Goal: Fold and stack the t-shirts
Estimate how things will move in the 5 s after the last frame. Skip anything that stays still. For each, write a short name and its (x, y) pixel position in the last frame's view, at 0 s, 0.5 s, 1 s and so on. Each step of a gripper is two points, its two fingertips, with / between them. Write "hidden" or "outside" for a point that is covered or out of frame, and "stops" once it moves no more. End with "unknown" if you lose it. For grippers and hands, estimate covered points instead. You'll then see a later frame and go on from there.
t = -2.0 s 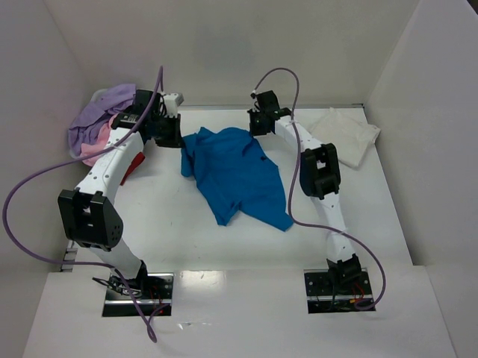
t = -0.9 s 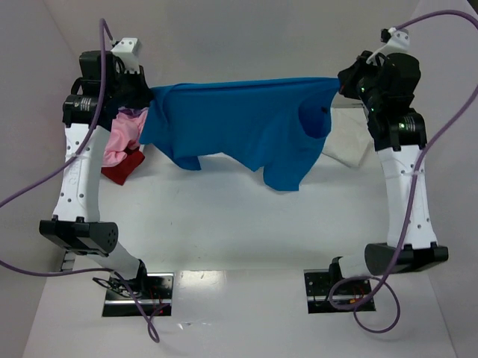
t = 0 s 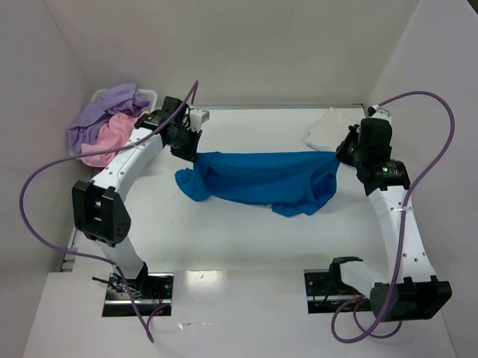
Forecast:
blue t-shirt: (263, 180) (263, 166) (269, 156) (255, 194) (255, 196) (254, 197) (254, 197) (253, 195) stops
robot's left gripper: (196, 161)/(196, 161) (196, 125)/(196, 125) (171, 128)/(171, 128) (197, 152)/(197, 152) (195, 167)/(203, 169) (194, 172)/(213, 177) (193, 196)/(211, 202) (199, 197)/(209, 199) (195, 190)/(206, 191) (198, 183)/(211, 184) (194, 179)/(202, 179)
robot's right gripper: (339, 148)/(339, 148) (343, 141)/(343, 141) (374, 103)/(374, 103) (351, 117)/(351, 117) (330, 140)/(330, 140) (325, 139)/(325, 139) stops

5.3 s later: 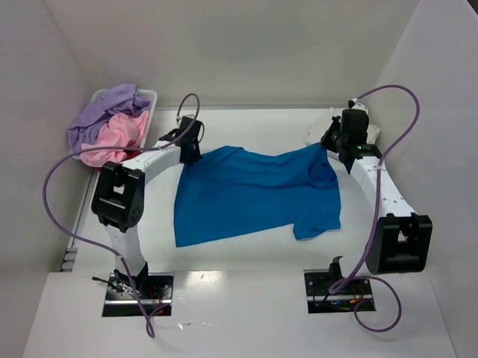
robot's left gripper: (193, 159)/(193, 159) (171, 154)/(184, 150) (179, 171)/(193, 167) (185, 172)/(194, 169) (183, 174)/(192, 172) (187, 172)/(187, 172) (183, 173)/(188, 172) (185, 172)/(185, 172) (184, 169)/(185, 169) (184, 169)/(188, 168) (183, 169)/(190, 168)

